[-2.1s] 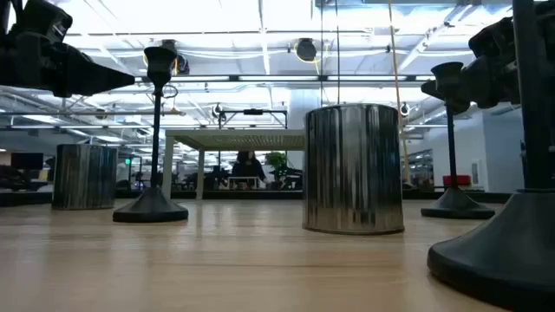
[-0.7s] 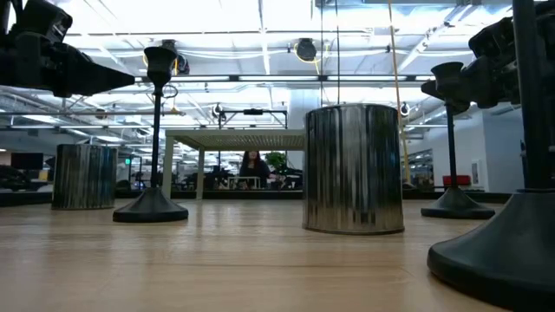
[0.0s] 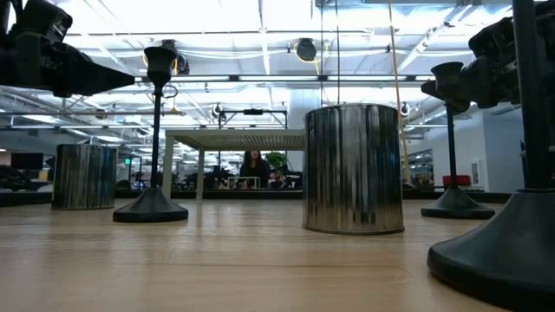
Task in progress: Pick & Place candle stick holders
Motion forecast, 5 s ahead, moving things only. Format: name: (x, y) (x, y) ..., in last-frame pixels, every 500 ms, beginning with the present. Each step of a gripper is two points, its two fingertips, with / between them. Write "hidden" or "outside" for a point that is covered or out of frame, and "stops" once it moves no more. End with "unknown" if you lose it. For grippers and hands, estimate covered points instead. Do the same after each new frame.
robot's left gripper: (134, 78)/(133, 78) (134, 78)/(133, 78) (134, 78)/(133, 78) (134, 78)/(133, 78) (134, 78)/(133, 78) (134, 78)/(133, 78) (134, 78)/(133, 78) (134, 78)/(133, 78) (132, 91)/(132, 92) (125, 82)/(120, 81) (128, 100)/(114, 100)

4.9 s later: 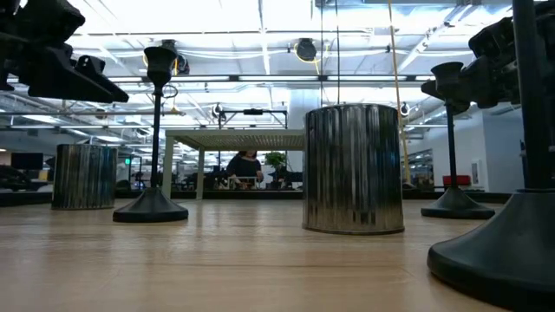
ribbed silver cup: (85, 177) (85, 177) (85, 177) (86, 177) (107, 144) (159, 90) (215, 81) (206, 116) (216, 114) stops
robot's left gripper: (128, 98)/(113, 99) (122, 83)/(116, 71) (117, 135)/(116, 131) (104, 159)/(106, 159) (109, 144)/(109, 144) (183, 40)/(183, 40) (220, 70)/(220, 70) (216, 108)/(216, 108) (224, 104)/(225, 104) (225, 101)/(227, 100) (201, 42)/(201, 36)
robot's right gripper: (425, 93)/(425, 93) (425, 93)/(425, 93) (424, 88)/(424, 88) (417, 77)/(417, 77) (417, 77)/(417, 77) (417, 77)/(417, 77) (415, 89)/(414, 90) (414, 101)/(413, 102) (414, 103)/(413, 104) (414, 103)/(413, 104) (419, 73)/(413, 80)

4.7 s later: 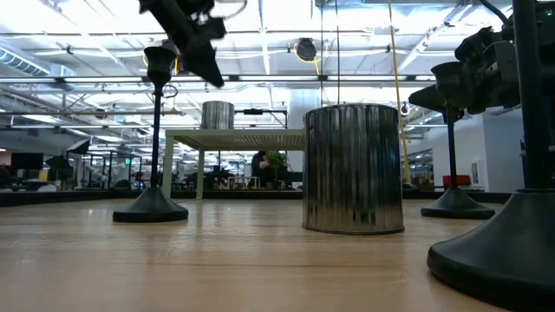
ribbed silver cup: hidden hidden hidden hidden hidden (50, 55) (173, 59) (258, 89) (265, 108) (260, 113) (258, 114)
robot's left gripper: (221, 84)/(222, 83) (172, 27)/(168, 16) (36, 63)/(9, 44) outside outside (69, 44)/(69, 44) (196, 51)/(196, 51) (272, 79)/(271, 79) (262, 99)/(262, 99) (261, 106)/(261, 106) (260, 106)/(260, 106)
robot's right gripper: (414, 102)/(413, 104) (417, 63)/(410, 70) (412, 80)/(406, 85) (411, 71)/(405, 76) (411, 71)/(405, 76) (411, 64)/(405, 69) (410, 67)/(404, 72) (408, 77)/(402, 81) (408, 82)/(402, 86) stops

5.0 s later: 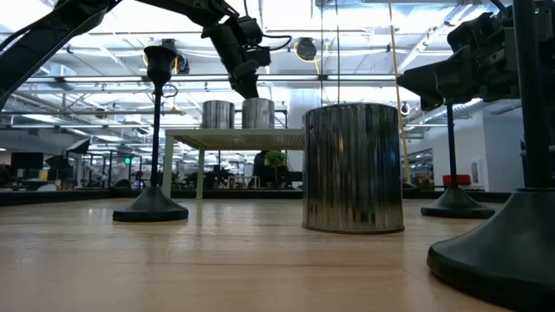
ribbed silver cup: (353, 169) (353, 169) (353, 169) (353, 169) (353, 169) (339, 140) (315, 91) (292, 42) (293, 61) (301, 97) (305, 113)
robot's left gripper: (260, 106)/(260, 106) (260, 101)/(261, 101) (240, 13)/(240, 12) outside (157, 38)/(154, 35) (155, 44)/(151, 41) (155, 39)/(152, 36) (172, 30)/(169, 27) stops
robot's right gripper: (408, 82)/(402, 86) (419, 38)/(408, 46) (389, 12)/(371, 25) (373, 63)/(350, 75) (403, 85)/(368, 94) (398, 130)/(383, 131) (389, 41)/(389, 42) (312, 8)/(312, 8) (308, 73)/(308, 73) (313, 92)/(313, 92) (309, 99)/(309, 99)

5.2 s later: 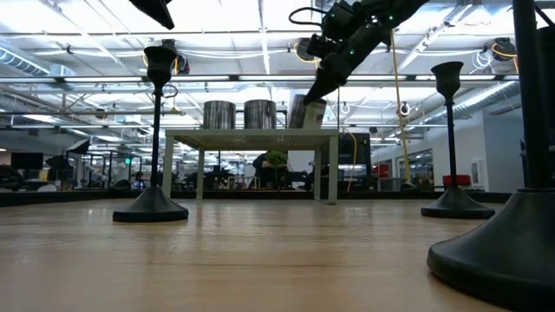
black candlestick holder: (154, 140) (154, 140) (154, 140) (154, 140) (154, 140) (154, 140) (154, 140) (154, 140) (154, 140) (161, 128) (191, 54)
robot's left gripper: (173, 29)/(170, 27) (173, 29)/(170, 27) (173, 29)/(170, 27) (172, 27)/(170, 25) (167, 16)/(164, 14) (168, 10)/(166, 8) (140, 89)/(135, 88) (125, 132)/(118, 129) (158, 143)/(140, 136) (175, 146)/(174, 145) (207, 40)/(207, 39)
robot's right gripper: (308, 98)/(308, 98) (307, 97)/(307, 97) (298, 86)/(298, 86) (331, 98)/(331, 98) (323, 112)/(324, 111) (325, 87)/(325, 87) (343, 52)/(338, 54) (340, 60)/(332, 61) (339, 58)/(331, 60) (339, 59)/(331, 61) (334, 52)/(327, 54)

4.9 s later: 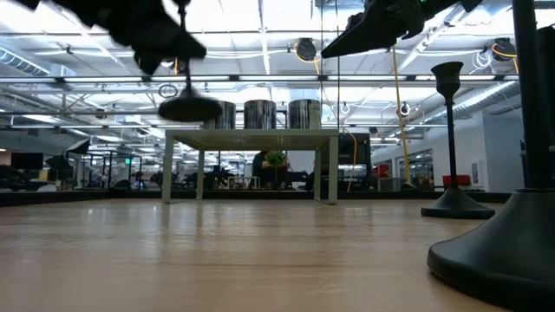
black candlestick holder: (187, 54) (206, 57) (206, 93) stops
black candlestick holder: (527, 169) (527, 169) (527, 169) (527, 169) (527, 169) (527, 169) (527, 169) (527, 169) (524, 168) (402, 98) (249, 21)
robot's left gripper: (203, 53)/(203, 52) (217, 60)/(218, 59) (216, 99)/(217, 99) (216, 103)/(217, 102) (211, 99)/(215, 97) (197, 73)/(201, 68) (189, 76)/(191, 70) (189, 74)/(191, 68) (189, 73)/(191, 68) (190, 72)/(192, 67) (193, 68)/(195, 64)
robot's right gripper: (334, 52)/(327, 54) (334, 52)/(327, 54) (335, 53)/(328, 55) (337, 48)/(328, 53) (357, 14)/(329, 33) outside outside outside/(441, 13) outside/(452, 28) outside outside

